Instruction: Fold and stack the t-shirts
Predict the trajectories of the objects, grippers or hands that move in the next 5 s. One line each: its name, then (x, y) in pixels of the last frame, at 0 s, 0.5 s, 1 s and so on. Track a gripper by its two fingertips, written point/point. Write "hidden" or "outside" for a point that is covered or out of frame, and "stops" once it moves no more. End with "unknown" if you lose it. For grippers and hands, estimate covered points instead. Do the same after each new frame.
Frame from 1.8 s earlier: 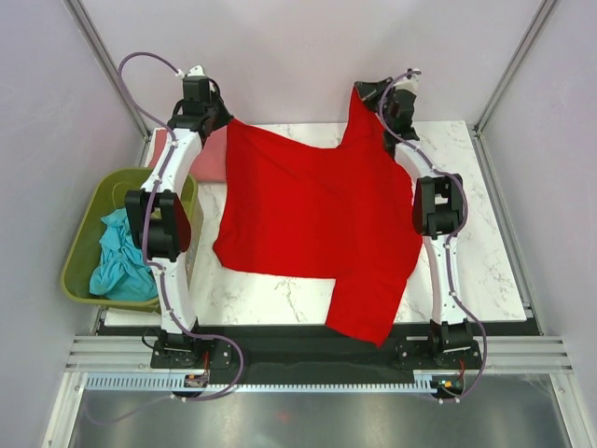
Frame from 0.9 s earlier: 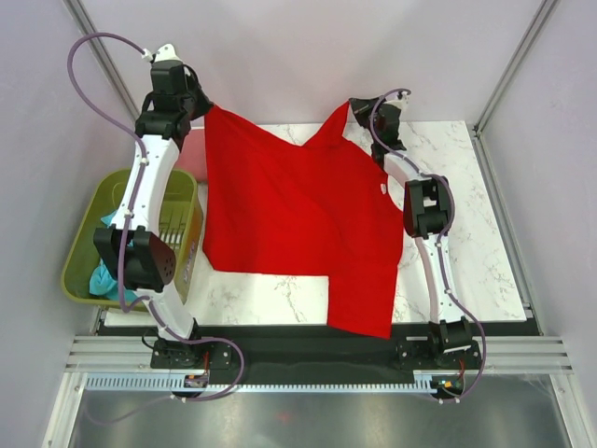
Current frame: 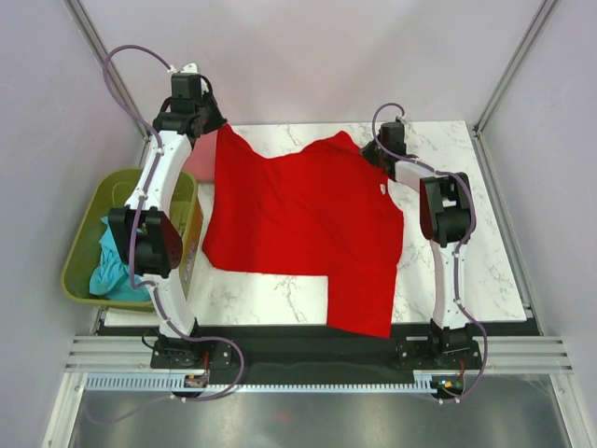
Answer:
red t-shirt: (312, 224) (314, 226) (332, 219) (334, 216) (331, 209) (333, 213) (333, 220) (334, 225) (335, 227) (335, 227) (331, 221)
robot's left gripper: (223, 120)/(223, 120) (245, 134)/(245, 134) (254, 139)/(254, 139) (252, 119)/(252, 119) (246, 109)/(246, 109) (247, 128)/(247, 128) (233, 132)/(233, 132) (236, 163)/(236, 163) (239, 172)/(239, 172) (234, 176)/(234, 176) (244, 110)/(244, 110)
robot's right gripper: (362, 152)/(362, 152) (379, 168)/(379, 168) (422, 162)/(422, 162) (428, 121)/(428, 121) (433, 94)/(433, 94) (429, 113)/(429, 113) (443, 129)/(443, 129) (434, 187)/(434, 187) (439, 202)/(439, 202) (432, 228)/(432, 228) (449, 141)/(449, 141)

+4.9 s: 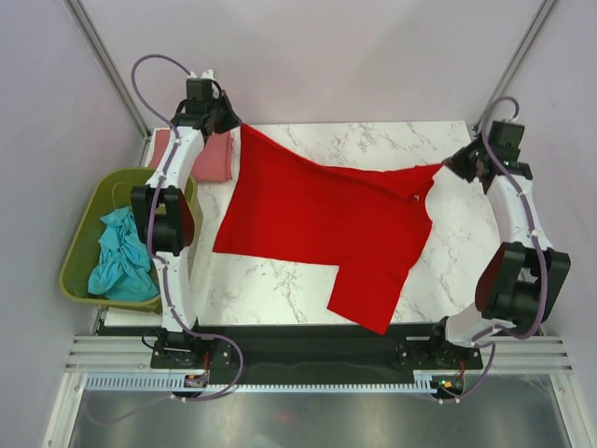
red t-shirt: (331, 221) (332, 222) (334, 224) (335, 225) (335, 226) (336, 228) (336, 229) (336, 229) (343, 231) (356, 234) (358, 235)
robot's left gripper: (240, 123)/(240, 123) (255, 124)/(255, 124) (242, 144)/(242, 144) (234, 156)/(234, 156) (234, 174)/(234, 174) (232, 183)/(232, 183) (234, 181)/(241, 179) (258, 198)/(265, 196) (262, 185)/(270, 182) (267, 187)/(274, 183) (284, 164)/(291, 161)
robot's right gripper: (446, 162)/(446, 162) (445, 121)/(445, 121) (450, 137)/(450, 137) (448, 183)/(448, 183) (439, 216)/(439, 216) (433, 234)/(433, 234) (432, 225)/(441, 235) (429, 222)/(439, 232) (439, 231)/(439, 231) (460, 243)/(465, 249) (453, 188)/(462, 197)

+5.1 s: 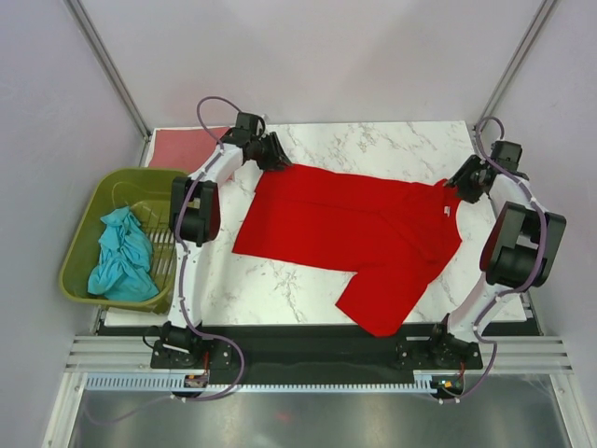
red t-shirt: (358, 235) (357, 231) (357, 219) stops
robot's left gripper: (285, 168)/(291, 165) (279, 168)/(286, 165) (274, 165)/(281, 161) (265, 154)/(274, 150) (262, 178)/(270, 174) (281, 199)/(289, 195) (282, 197)/(291, 194) (282, 197)/(291, 194) (282, 198)/(291, 194) (297, 209)/(307, 206) (318, 215)/(328, 210)
robot's right gripper: (446, 185)/(456, 193) (443, 184)/(443, 184) (441, 175)/(441, 175) (439, 160)/(444, 163) (403, 205)/(408, 204) (407, 216)/(421, 217) (411, 222)/(423, 221) (417, 220)/(417, 220) (407, 218)/(407, 218) (416, 215)/(416, 215) (422, 220)/(422, 220)

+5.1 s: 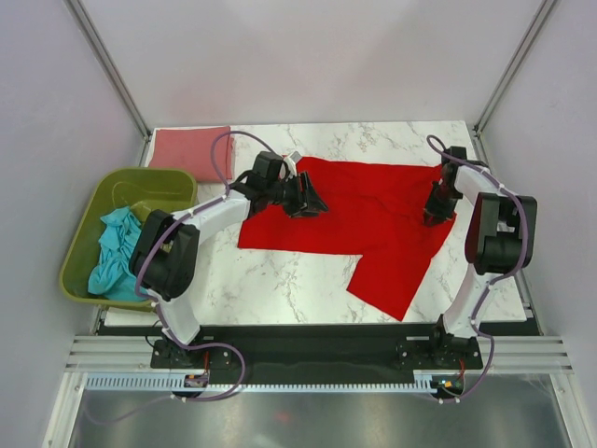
robot's left gripper: (318, 214)/(328, 210) (309, 209)/(317, 205) (286, 204)/(294, 199) (284, 204)/(291, 200) (281, 203)/(288, 198) (281, 203)/(288, 198) (281, 204)/(288, 198) (281, 204)/(288, 199) (301, 221)/(310, 216) (338, 228)/(348, 224) (364, 231)/(373, 228)
robot's right gripper: (426, 223)/(429, 225) (414, 199)/(418, 199) (411, 216)/(414, 215) (404, 217)/(405, 217) (405, 221)/(409, 220) (407, 218)/(412, 217) (409, 218)/(409, 218) (400, 217)/(400, 217) (379, 223)/(379, 223) (392, 210)/(400, 214) (417, 235)/(422, 241)

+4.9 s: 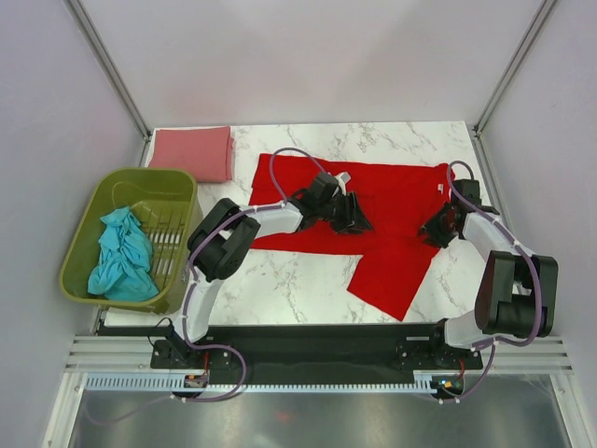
robot's left gripper: (363, 231)/(371, 228) (372, 232)/(380, 229) (373, 233)/(380, 230) (376, 230)/(383, 228) (380, 228)/(380, 228) (379, 223)/(379, 223) (374, 227)/(374, 227) (370, 232)/(370, 232) (355, 231)/(359, 229) (307, 160)/(310, 157) (294, 167)/(298, 165)
robot's right gripper: (418, 234)/(424, 240) (423, 234)/(427, 241) (425, 231)/(429, 241) (421, 236)/(425, 245) (421, 240)/(421, 240) (432, 232)/(432, 232) (439, 234)/(439, 234) (435, 250)/(435, 250) (441, 210)/(451, 220) (441, 173)/(452, 183) (449, 173)/(450, 174)

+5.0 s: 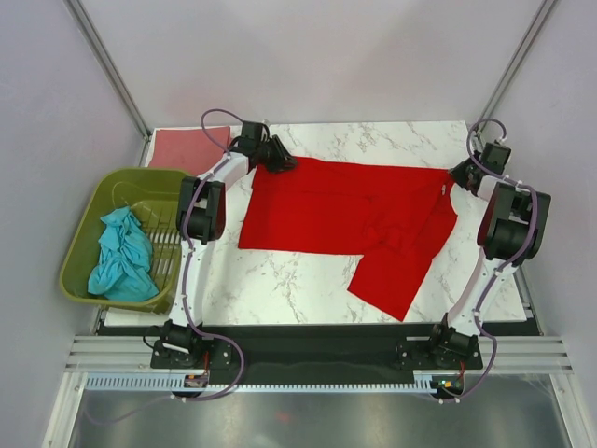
robot's right gripper: (451, 173)/(451, 173) (456, 168)/(456, 168) (449, 161)/(458, 169) (438, 160)/(453, 164) (444, 171)/(453, 173) (451, 172)/(451, 172) (452, 168)/(452, 168) (448, 167)/(448, 170) (448, 154)/(450, 160) (434, 153)/(438, 158) (443, 158)/(443, 158)

